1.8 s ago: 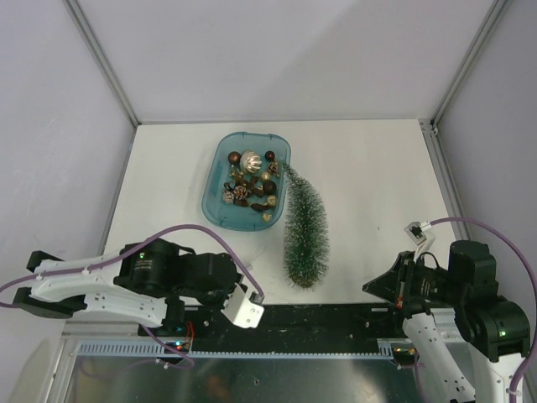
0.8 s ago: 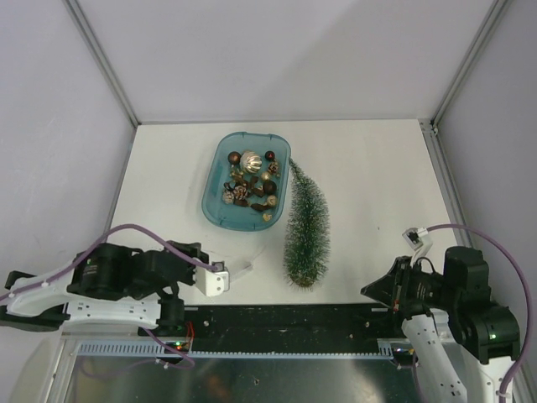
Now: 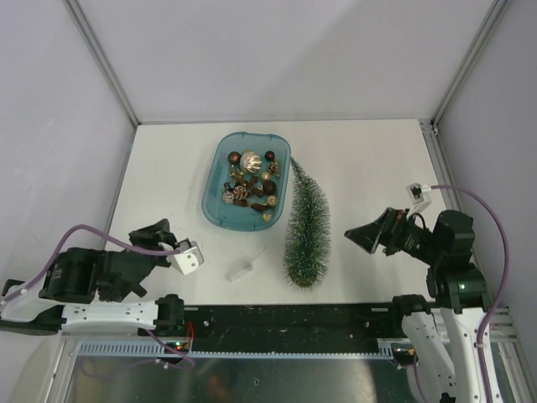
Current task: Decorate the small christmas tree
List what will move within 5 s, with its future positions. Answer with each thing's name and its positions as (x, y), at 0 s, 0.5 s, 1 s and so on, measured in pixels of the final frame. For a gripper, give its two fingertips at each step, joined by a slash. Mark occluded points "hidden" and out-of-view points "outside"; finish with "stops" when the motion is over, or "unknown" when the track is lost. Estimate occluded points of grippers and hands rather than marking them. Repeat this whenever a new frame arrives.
wire string lights with battery box: (248, 238) (255, 225) (258, 221) (266, 212) (279, 207) (291, 208) (295, 211) (293, 224) (290, 238) stops
robot's left gripper: (169, 220)/(169, 220) (191, 168)/(192, 170) (211, 180)/(211, 180) (233, 135)/(233, 135) (282, 109)/(282, 109) (320, 126)/(323, 129) (336, 127)/(340, 132) (298, 130)/(311, 143) (208, 171)/(231, 195) (247, 254)/(243, 289) (259, 276)/(248, 306)
robot's right gripper: (346, 232)/(362, 230) (317, 210)/(338, 199) (332, 199)/(356, 185) (319, 195)/(341, 179) (312, 205)/(329, 186) (364, 178)/(392, 163) (353, 168)/(373, 161) (350, 168)/(368, 164) (355, 172)/(375, 171) (358, 175)/(379, 174) (359, 174)/(380, 174)

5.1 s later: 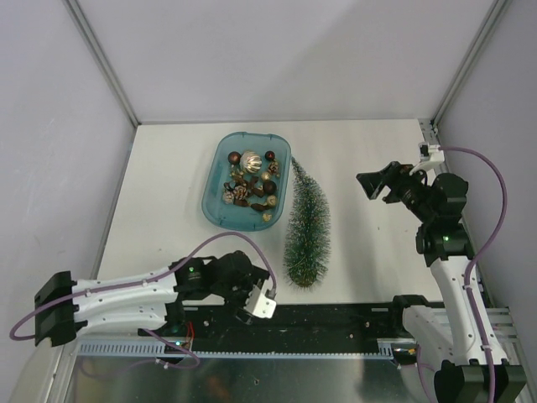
wire string lights with battery box: (289, 242) (289, 242) (286, 242) (276, 241) (269, 235) (268, 230) (272, 224) (278, 217) (284, 212) (290, 210) (292, 212)
robot's left gripper: (261, 279)/(250, 307) (259, 288)/(258, 291) (262, 282)/(262, 282) (226, 269)/(226, 269) (203, 228)/(203, 228) (200, 208)/(200, 208) (223, 195)/(223, 195) (231, 144)/(231, 144) (255, 129)/(255, 129) (269, 123)/(269, 123) (273, 135)/(273, 135)
robot's right gripper: (360, 174)/(380, 173) (364, 173)/(384, 173) (368, 172)/(387, 172) (369, 172)/(387, 173) (368, 172)/(386, 173) (367, 173)/(384, 174) (364, 171)/(380, 173) (353, 166)/(368, 167) (332, 167)/(342, 168) (326, 161)/(333, 167) (310, 161)/(314, 169)

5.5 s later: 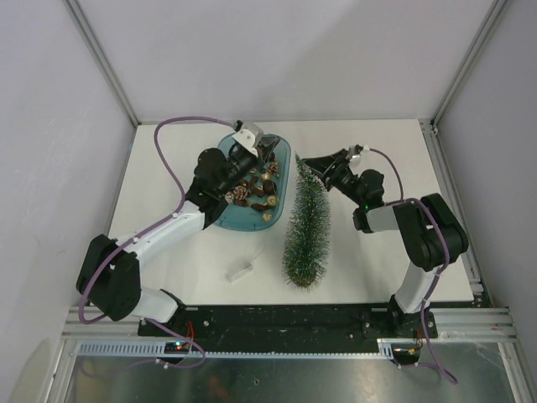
wire string lights with battery box: (294, 213) (294, 213) (294, 213) (294, 213) (294, 213) (294, 213) (294, 213) (298, 214) (304, 215) (308, 216) (308, 223)
robot's left gripper: (279, 138)/(279, 138) (277, 142)/(277, 142) (274, 138)/(274, 138) (276, 138)/(276, 138) (277, 139)/(277, 139) (278, 140)/(278, 140) (277, 143)/(277, 143) (276, 146)/(276, 146) (262, 139)/(283, 159) (249, 139)/(274, 161) (239, 140)/(266, 161)
robot's right gripper: (302, 159)/(301, 169) (307, 154)/(305, 163) (344, 162)/(348, 170) (334, 192)/(333, 206) (315, 195)/(312, 211) (316, 180)/(312, 192) (318, 184)/(317, 184) (346, 169)/(346, 169) (365, 166)/(365, 166) (399, 167)/(399, 167) (365, 201)/(370, 212)

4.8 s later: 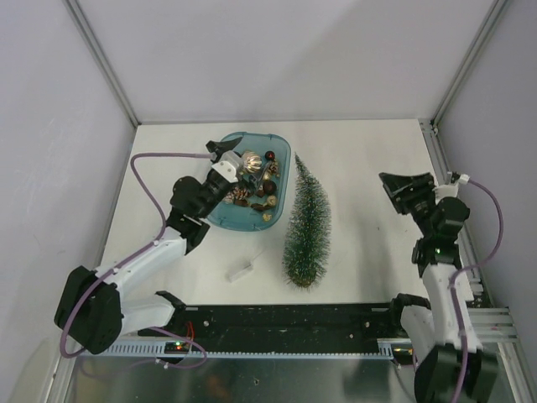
wire string lights with battery box: (310, 217) (308, 229) (307, 231) (305, 233) (305, 233) (307, 229) (314, 226) (322, 224) (328, 225) (329, 231) (329, 237)
robot's left gripper: (242, 138)/(269, 160) (238, 140)/(265, 161) (238, 141)/(264, 163) (237, 141)/(264, 163) (237, 141)/(264, 163) (237, 143)/(263, 165) (236, 146)/(261, 169) (234, 149)/(260, 172) (228, 151)/(255, 173) (230, 162)/(252, 196) (340, 207)/(340, 250)
robot's right gripper: (383, 174)/(386, 184) (361, 230)/(365, 244) (351, 256)/(355, 271) (340, 249)/(343, 261) (339, 244)/(340, 250) (350, 224)/(350, 224) (354, 178)/(354, 178) (415, 157)/(415, 157) (457, 179)/(457, 179) (455, 223)/(455, 223) (455, 254)/(455, 254)

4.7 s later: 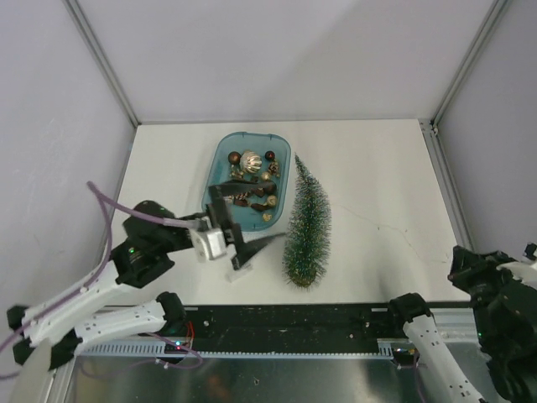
small green Christmas tree: (307, 228) (307, 228) (307, 228) (307, 228) (307, 228) (307, 228) (307, 229) (306, 236) (318, 242) stops
wire string lights with battery box: (329, 235) (329, 238) (328, 240) (328, 240) (327, 240) (323, 240) (316, 234) (312, 230) (313, 225) (305, 223) (298, 222)
robot's left gripper: (278, 185)/(288, 231) (370, 239)/(365, 276) (403, 236)/(402, 272) (402, 259)/(401, 272) (394, 265)/(394, 265) (353, 282)/(353, 282) (299, 272)/(299, 272) (275, 262)/(275, 262) (278, 246)/(278, 246) (280, 239)/(280, 239) (278, 212)/(291, 247)
robot's right gripper: (460, 247)/(460, 247) (447, 260)/(447, 260) (436, 273)/(436, 273) (435, 278)/(435, 278) (431, 276)/(431, 276) (415, 251)/(415, 251) (383, 206)/(383, 206) (382, 179)/(382, 179) (366, 136)/(366, 136) (330, 111)/(330, 111) (313, 108)/(313, 108)

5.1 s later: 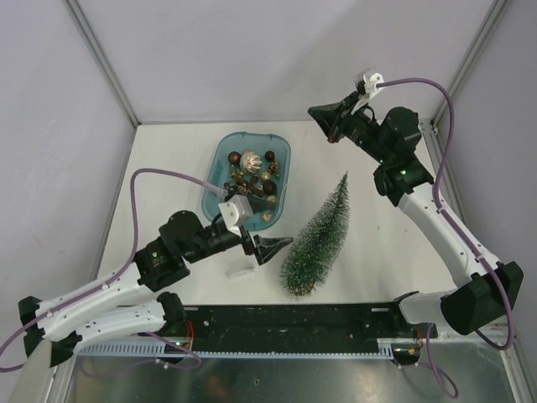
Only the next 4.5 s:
small green Christmas tree: (318, 242) (318, 242) (318, 242) (318, 242) (318, 242) (318, 242) (318, 242) (314, 234) (301, 195) (299, 190)
wire string lights with battery box: (295, 222) (295, 219) (296, 219) (300, 221) (309, 224) (318, 228) (323, 232) (322, 229) (314, 205) (308, 205)
robot's left gripper: (276, 204)/(293, 236) (293, 195)/(294, 196) (282, 199)/(284, 201) (262, 179)/(284, 202) (266, 171)/(283, 203) (325, 178)/(332, 214) (339, 179)/(349, 212) (346, 186)/(346, 187) (317, 161)/(317, 161) (312, 151)/(312, 151)
robot's right gripper: (311, 108)/(311, 108) (308, 112)/(308, 112) (310, 111)/(310, 111) (324, 124)/(324, 124) (353, 149)/(353, 149) (388, 179)/(388, 179) (418, 203)/(418, 203) (403, 214)/(403, 214) (411, 208)/(411, 208) (372, 223)/(372, 223)

